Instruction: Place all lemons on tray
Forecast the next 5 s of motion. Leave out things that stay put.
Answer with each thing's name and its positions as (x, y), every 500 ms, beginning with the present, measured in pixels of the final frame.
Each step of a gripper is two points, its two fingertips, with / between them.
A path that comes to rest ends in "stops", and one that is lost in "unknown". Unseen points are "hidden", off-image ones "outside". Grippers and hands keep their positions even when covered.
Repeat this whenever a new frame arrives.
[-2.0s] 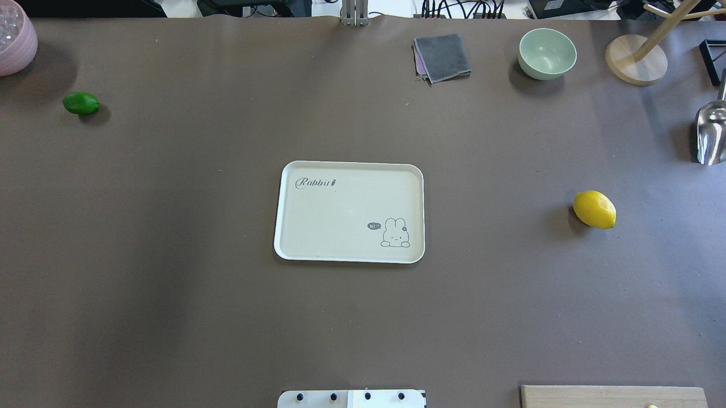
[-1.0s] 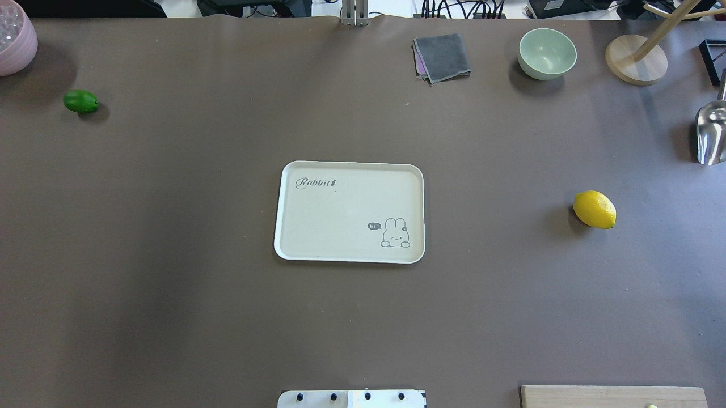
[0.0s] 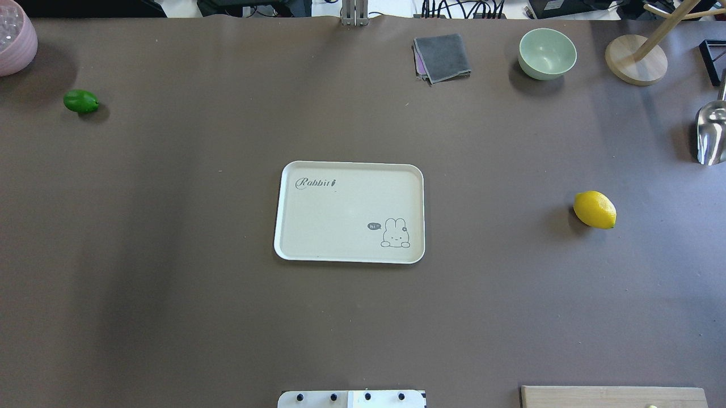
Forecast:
green lime: (81, 102) (81, 102) (81, 102) (81, 102) (81, 102) (81, 102) (81, 101) (82, 101) (92, 102) (139, 112) (186, 121)
robot's left gripper: outside outside outside/(28, 102) (55, 85)/(81, 107) (62, 73)/(88, 97) (70, 76)/(94, 100) (76, 85)/(99, 109) (77, 93)/(100, 117) (85, 95)/(101, 111) (98, 80)/(117, 94) (151, 92)/(172, 100)
robot's right gripper: outside (675, 111)/(720, 103) (612, 133)/(655, 126) (604, 137)/(647, 129) stops

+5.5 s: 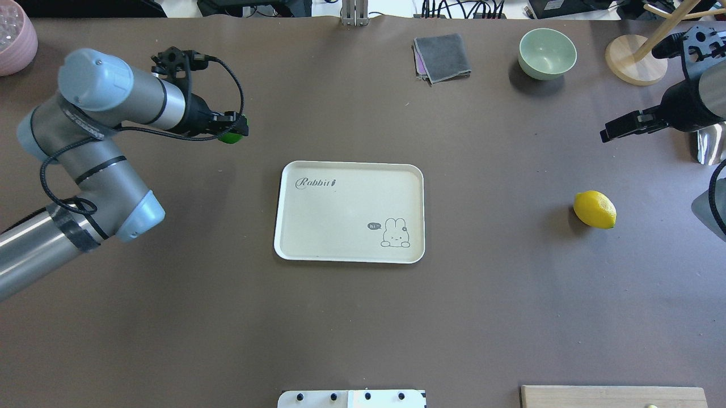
green lime: (229, 129) (295, 151) (331, 172) (337, 177) stops
yellow lemon: (594, 210) (594, 210) (594, 210) (594, 210) (594, 210) (594, 210) (594, 210) (594, 210) (597, 209) (583, 202) (557, 191)
robot's left gripper: (229, 132)/(253, 132) (293, 155)/(318, 151) (318, 175)/(343, 170) (313, 172)/(351, 170) (241, 131)/(277, 133) (204, 124)/(240, 129) stops
robot's right gripper: (604, 137)/(646, 128) (604, 137)/(647, 129) (604, 137)/(647, 129) (604, 137)/(646, 128) (617, 151)/(660, 142) (592, 201)/(631, 185) (581, 215)/(617, 194) (579, 212)/(615, 192) (573, 210)/(609, 190) (582, 209)/(607, 195) (564, 198)/(590, 185)

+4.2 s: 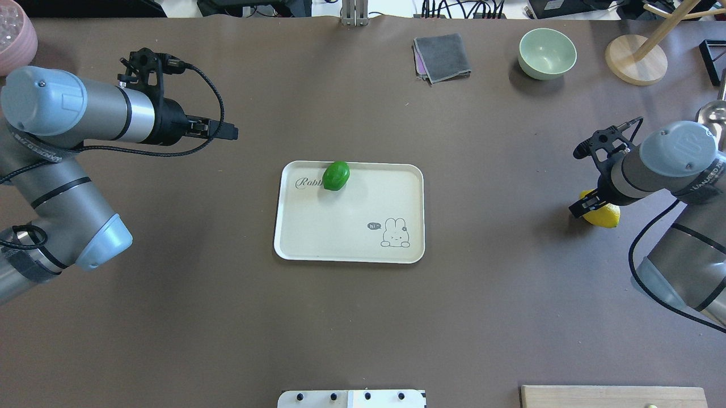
yellow lemon: (599, 209) (573, 198) (547, 187) (459, 191) (393, 212) (382, 220) (383, 215) (385, 211) stops
robot's left gripper: (203, 128)/(239, 133) (204, 128)/(240, 133) (205, 129)/(241, 134) (205, 130)/(241, 135) (205, 131)/(241, 135) (204, 131)/(240, 136) (204, 131)/(240, 136) (204, 130)/(240, 134) (162, 118)/(196, 129) (43, 108)/(76, 124) outside
robot's right gripper: (577, 210)/(611, 192) (579, 207)/(604, 194) (539, 184)/(567, 174) (439, 178)/(470, 178) (372, 199)/(403, 202) (368, 208)/(398, 210) (371, 204)/(406, 205) (375, 171)/(419, 170) (464, 111)/(510, 100) (663, 113)/(712, 90) outside

